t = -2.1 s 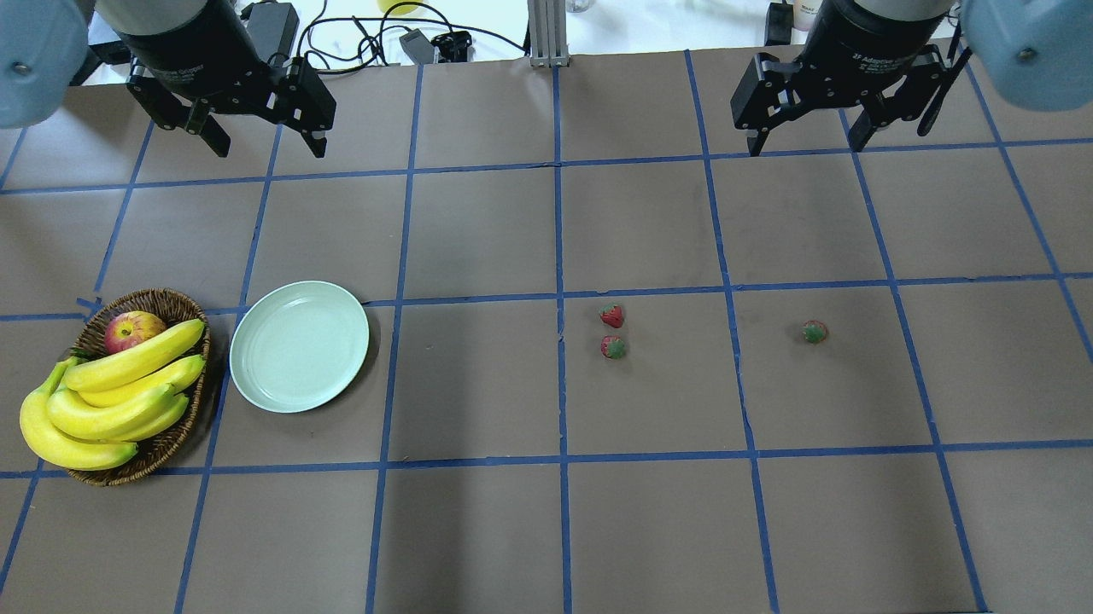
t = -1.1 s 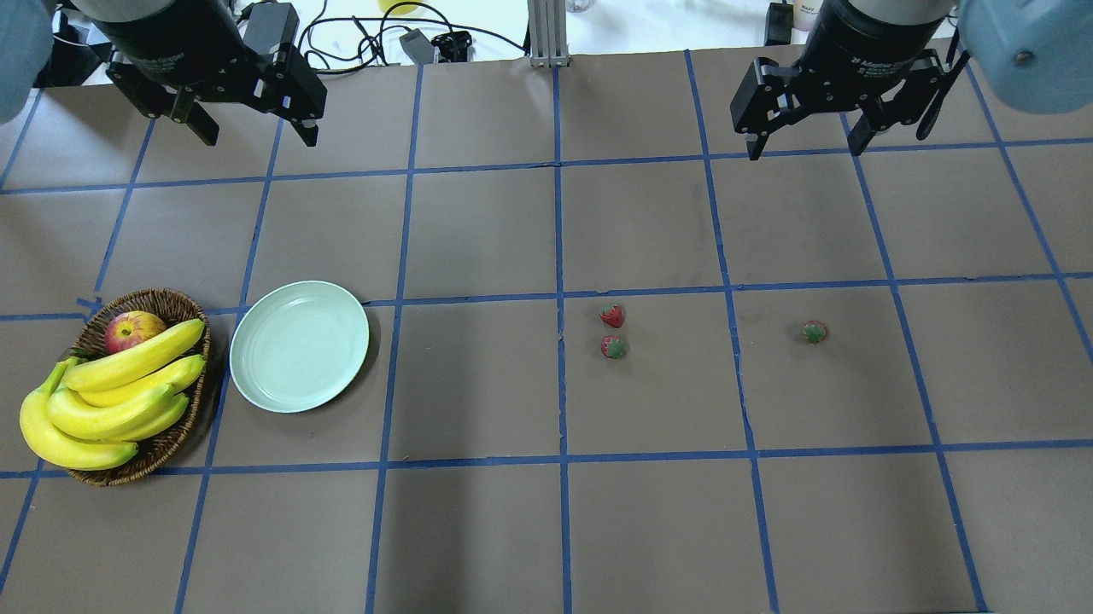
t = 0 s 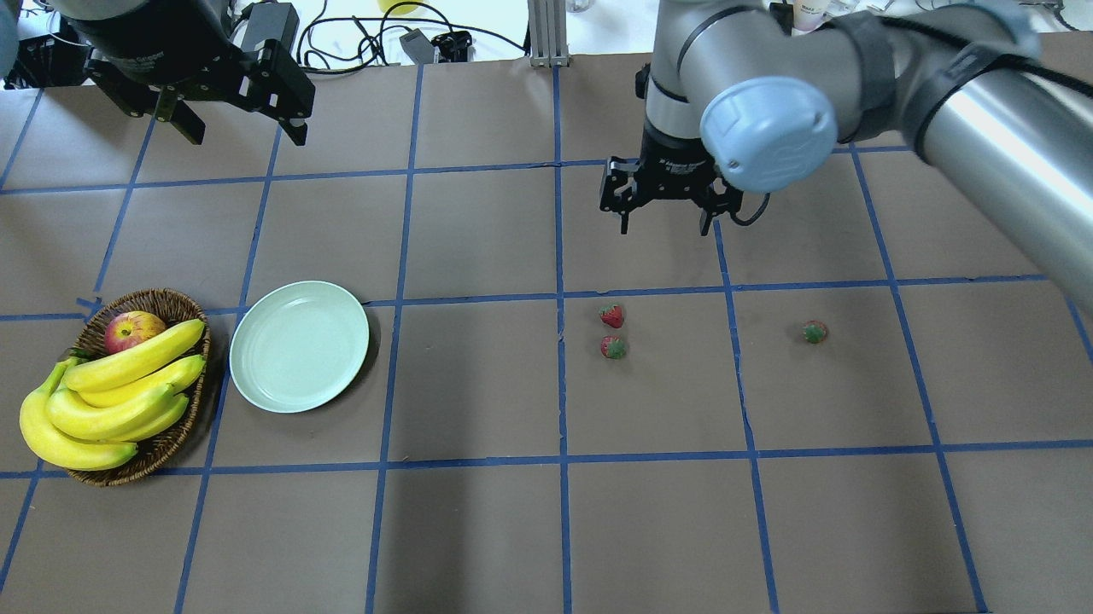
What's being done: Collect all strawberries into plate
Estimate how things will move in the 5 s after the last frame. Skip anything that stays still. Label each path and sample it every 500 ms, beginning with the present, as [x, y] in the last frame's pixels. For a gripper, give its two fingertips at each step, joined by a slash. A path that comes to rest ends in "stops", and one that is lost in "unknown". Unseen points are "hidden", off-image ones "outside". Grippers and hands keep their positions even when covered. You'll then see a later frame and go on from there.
red strawberry: [613, 316] [613, 316] [613, 316] [588, 319] [534, 326] [479, 334] [465, 320] [453, 304] stops
robot's left gripper: [206, 137]/[300, 137] [202, 138]/[295, 137] [191, 132]/[286, 130] [185, 131]/[281, 128] stops
robot's right gripper: [630, 226]/[704, 228] [589, 292]/[652, 292] [585, 316]/[641, 316] [599, 318]/[620, 319] [538, 303]/[559, 305] [465, 337]/[487, 337] [452, 344]/[497, 345] [527, 323]/[590, 321] [603, 336]/[660, 333] [604, 348]/[638, 348] [594, 342]/[615, 342]

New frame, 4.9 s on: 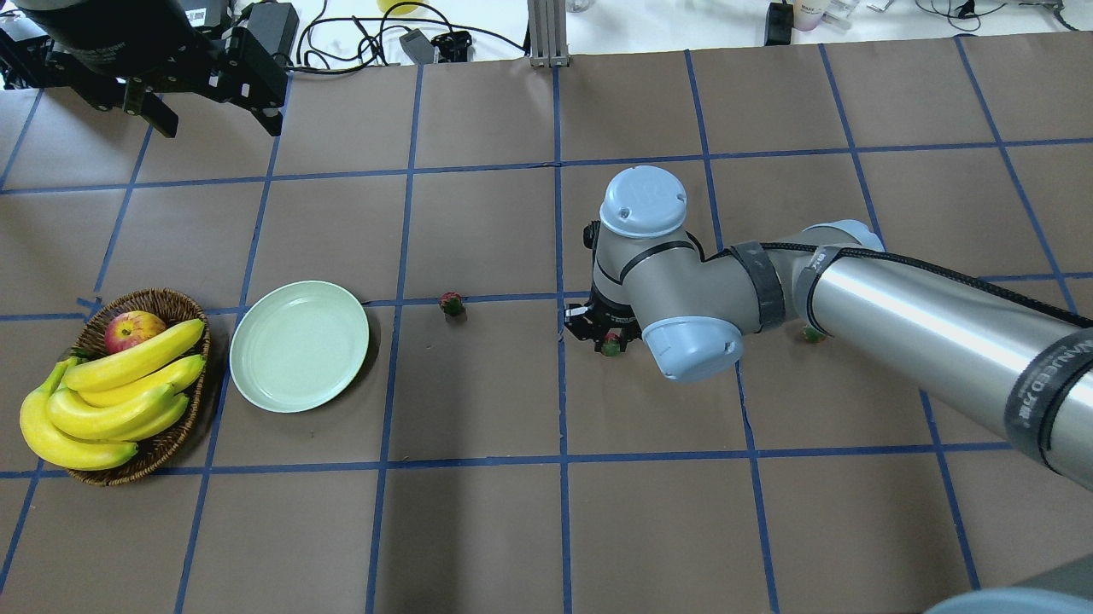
red strawberry: [610, 343] [540, 340] [502, 374] stops
red strawberry: [815, 331] [815, 331] hidden [815, 331] [815, 331] [815, 331] [815, 331] [816, 327] [744, 317] [641, 318] [538, 328]
robot's left gripper: [179, 130]/[276, 127] [177, 129]/[273, 127] [168, 127]/[264, 129] [152, 122]/[248, 124] [175, 136]/[266, 136] [266, 175]/[342, 168] [358, 248]/[424, 237] [409, 295]/[467, 281] [422, 312]/[473, 299] [427, 313]/[471, 301] [438, 308]/[457, 303]
robot's right gripper: [600, 345]/[621, 345] [522, 340]/[543, 345] [484, 349]/[515, 356] [533, 302]/[596, 308] [697, 269]/[763, 270] [786, 315]/[850, 315] [788, 331]/[842, 330] [799, 330]/[826, 330] [752, 321]/[773, 322] [592, 317]/[613, 321] [516, 327]/[537, 332]

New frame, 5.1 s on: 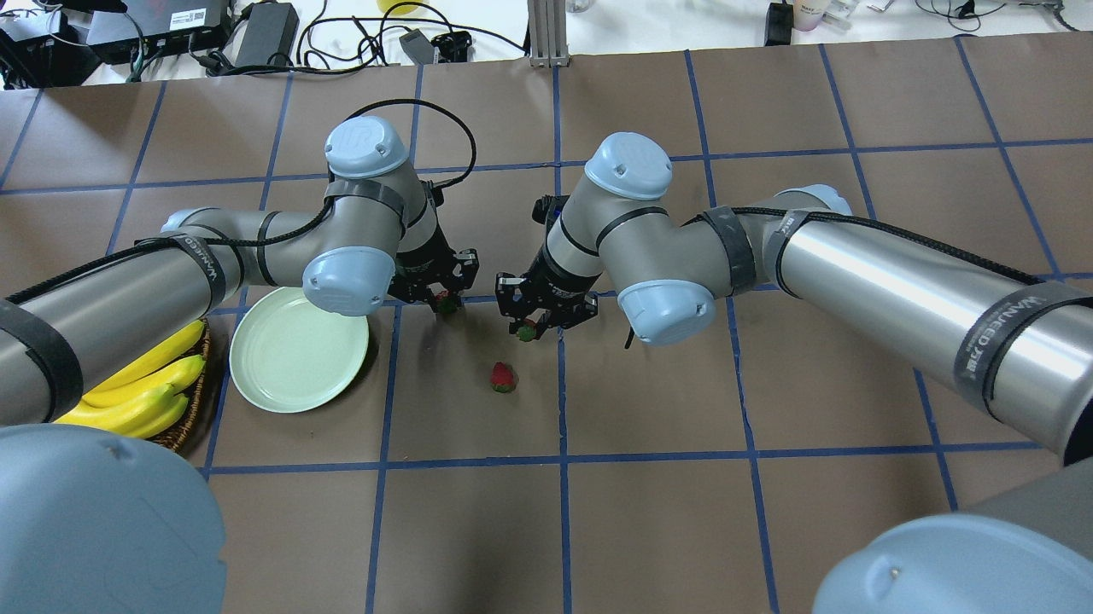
red strawberry: [446, 302] [378, 285] [297, 295] [297, 336] [294, 338] hidden hidden hidden hidden hidden hidden
red strawberry: [502, 377] [502, 377] [502, 377] [502, 377] [502, 377] [502, 377] [502, 377] [502, 377] [502, 376] [498, 368] [423, 315]
robot's left gripper: [437, 307]/[456, 302] [368, 288]/[388, 285] [295, 301]/[314, 300] [284, 336]/[305, 336] [289, 313]/[347, 314] [412, 323]/[475, 328] [480, 359]/[540, 361] [474, 379]/[532, 380] [483, 383]/[522, 383] [488, 374]/[509, 374] [420, 318]/[441, 318]
robot's right gripper: [515, 327]/[536, 332] [506, 319]/[554, 329] [559, 259]/[626, 265] [655, 159]/[733, 163] [761, 117]/[851, 115] [787, 125]/[884, 122] [784, 120]/[881, 117] [781, 116]/[877, 113] [781, 119]/[877, 115] stops

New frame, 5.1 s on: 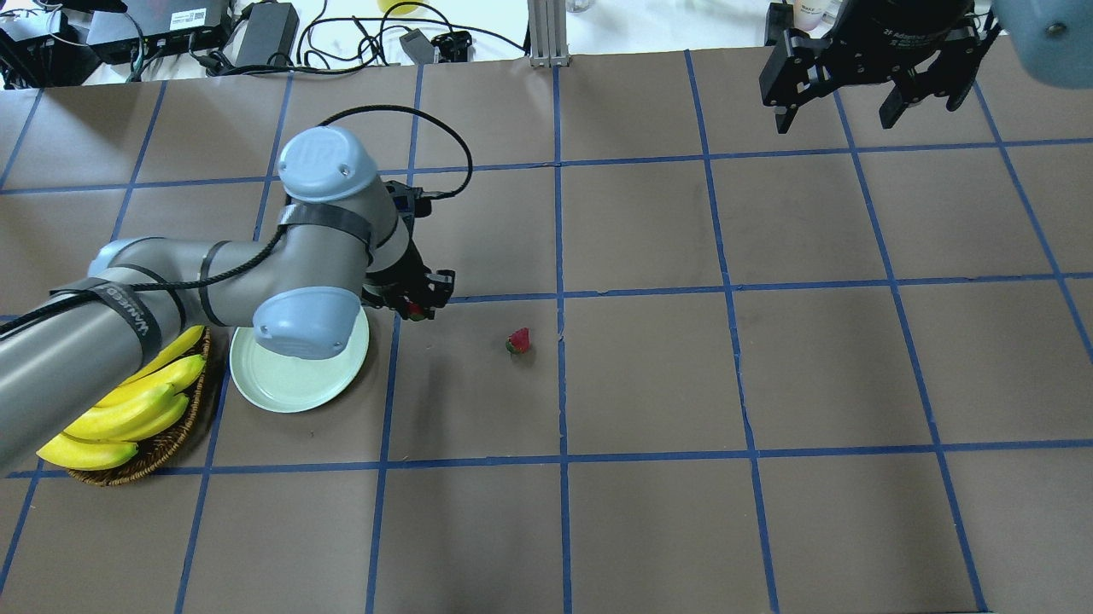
red strawberry: [415, 309] [320, 308] [314, 320] [343, 317] [340, 317] [340, 317] hidden hidden hidden hidden [340, 317]
red strawberry: [519, 341] [519, 341] [519, 341] [519, 341] [519, 341] [519, 341] [519, 341] [519, 341] [524, 343] [518, 332] [433, 284]
robot's left gripper: [407, 314]/[429, 313] [317, 312]/[337, 314] [300, 329]/[321, 330] [284, 315]/[341, 313] [345, 285]/[403, 284] [458, 281]/[509, 291] [491, 314]/[537, 326] [503, 336]/[549, 347] [510, 342]/[540, 349] [511, 331]/[531, 336] [429, 278]/[451, 280]
robot's right gripper: [784, 125]/[880, 121] [784, 131]/[880, 127] [786, 131]/[881, 129] [786, 129]/[883, 126] [785, 117]/[882, 115] [782, 120]/[878, 117] [774, 131]/[869, 128] [763, 124]/[861, 117] [741, 144]/[835, 135] [744, 124]/[842, 115] [748, 123]/[846, 115]

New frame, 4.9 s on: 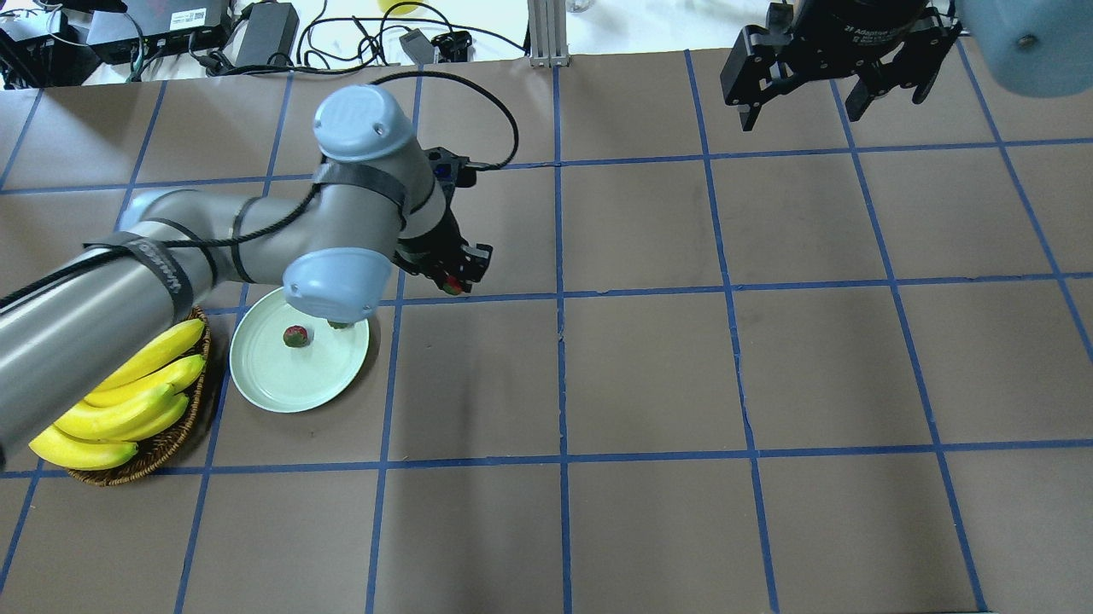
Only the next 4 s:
red strawberry: [451, 285] [343, 282] [313, 306] [299, 322] [318, 325] stops
robot's left gripper: [450, 287]/[471, 290] [335, 279]/[356, 279] [313, 308]/[333, 310] [290, 322]/[310, 323] [277, 318]/[322, 321] [263, 296]/[311, 298] [257, 242]/[318, 242] [221, 194]/[295, 192] [227, 175]/[304, 171]
robot's right gripper: [748, 122]/[846, 114] [750, 136]/[848, 127] [753, 152]/[853, 143] [734, 161]/[830, 154] [723, 165]/[816, 158] [732, 133]/[829, 126] [733, 107]/[831, 100] [731, 115]/[828, 108] [728, 114]/[825, 108]

